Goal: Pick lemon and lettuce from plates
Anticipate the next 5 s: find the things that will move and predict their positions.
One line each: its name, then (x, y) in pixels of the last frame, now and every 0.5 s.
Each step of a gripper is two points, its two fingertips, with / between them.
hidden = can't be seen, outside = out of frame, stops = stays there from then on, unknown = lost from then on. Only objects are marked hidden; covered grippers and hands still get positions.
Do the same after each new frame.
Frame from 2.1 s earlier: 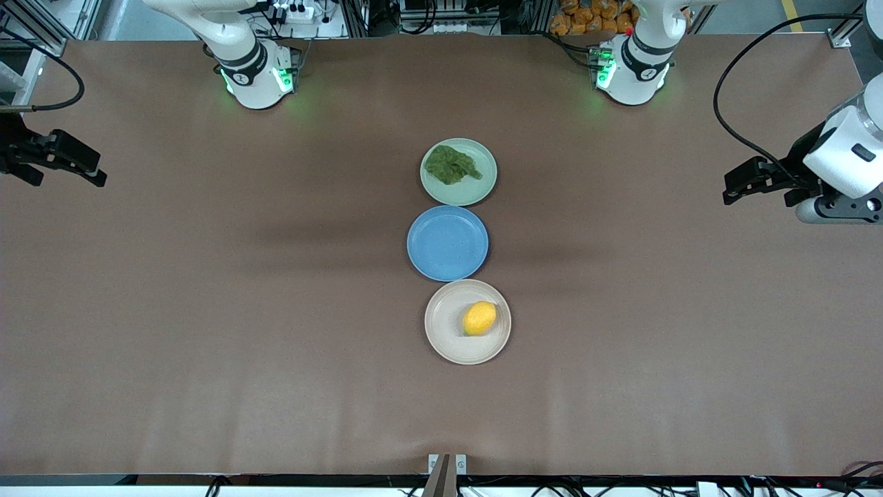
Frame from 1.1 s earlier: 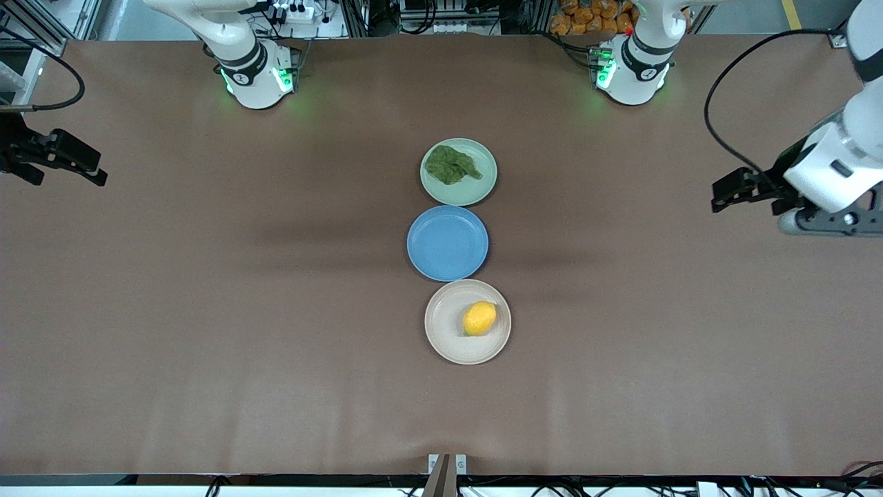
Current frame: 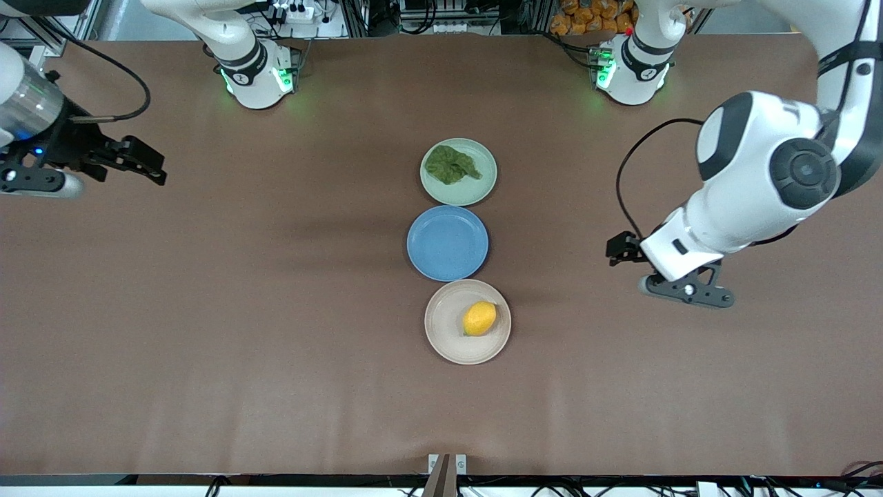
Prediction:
robot's left gripper: (613, 262)/(661, 272) (547, 276)/(591, 288) (500, 289)/(540, 298) (472, 300)/(510, 310) (466, 312)/(503, 321) (461, 313)/(496, 322) (459, 314)/(493, 324) (457, 317)/(492, 326) (457, 318)/(491, 328) (463, 324)/(488, 331) (474, 323)/(500, 329)
robot's right gripper: (107, 177)/(161, 180) (161, 166)/(213, 171) (219, 156)/(269, 164) (295, 149)/(340, 159) (362, 149)/(401, 161) (403, 150)/(437, 165) (427, 150)/(458, 166) (437, 161)/(466, 176) (439, 164)/(467, 179) (446, 160)/(474, 176) (449, 155)/(475, 171)

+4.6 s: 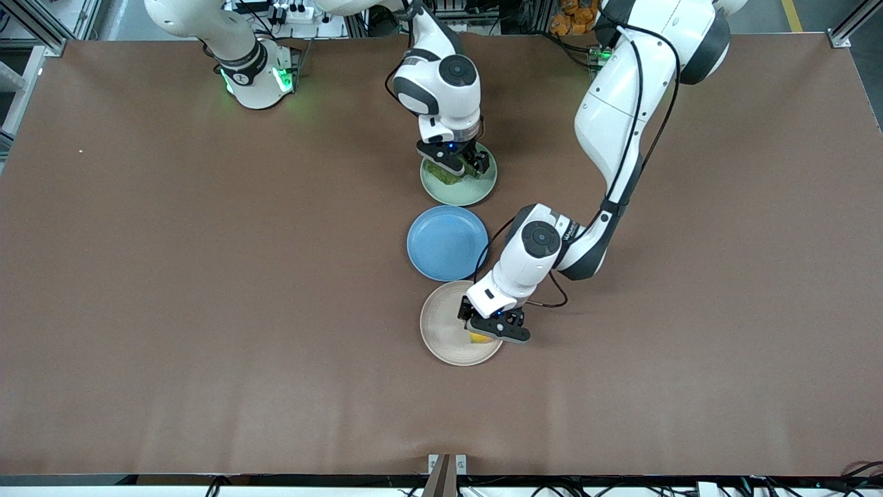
yellow lemon: (481, 326) hidden hidden hidden (647, 319) (646, 315) stops
green lettuce leaf: (451, 164) (451, 164) (454, 165) (457, 166) (459, 167) (450, 187) (417, 219) (356, 260) (274, 295) (209, 311) (196, 314)
robot's left gripper: (465, 326)/(490, 332) (481, 322)/(507, 328) (523, 323)/(552, 327) (597, 321)/(627, 323) (627, 320)/(656, 320) (623, 314)/(650, 314) (623, 321)/(648, 320) (620, 323)/(650, 322) (625, 324)/(661, 323) (642, 320)/(681, 318) (664, 316)/(707, 314)
robot's right gripper: (447, 158)/(475, 174) (448, 155)/(475, 171) (452, 158)/(478, 174) (461, 159)/(477, 169) (471, 164)/(473, 165) (467, 176)/(468, 176) (434, 213)/(436, 214) (374, 247)/(376, 248) (275, 288)/(276, 288) (215, 295)/(217, 295) (184, 294)/(208, 298)

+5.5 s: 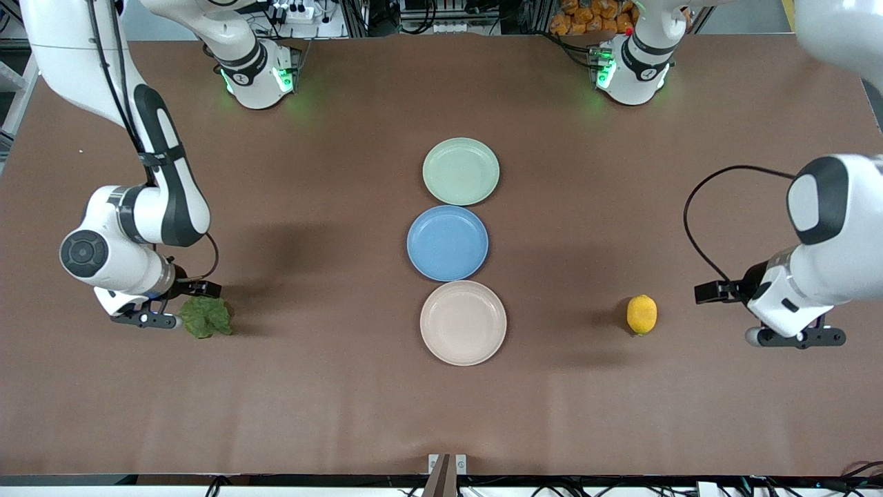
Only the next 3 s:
robot's left gripper: (698, 299)/(745, 298) (716, 261)/(767, 261) (725, 239)/(780, 240) (734, 213)/(792, 214) (735, 203)/(793, 205) stops
robot's right gripper: (175, 289)/(213, 294) (182, 265)/(219, 268) (187, 235)/(224, 238) (156, 238)/(197, 241) (98, 207)/(146, 211) (56, 180)/(111, 181) (43, 169)/(100, 170)

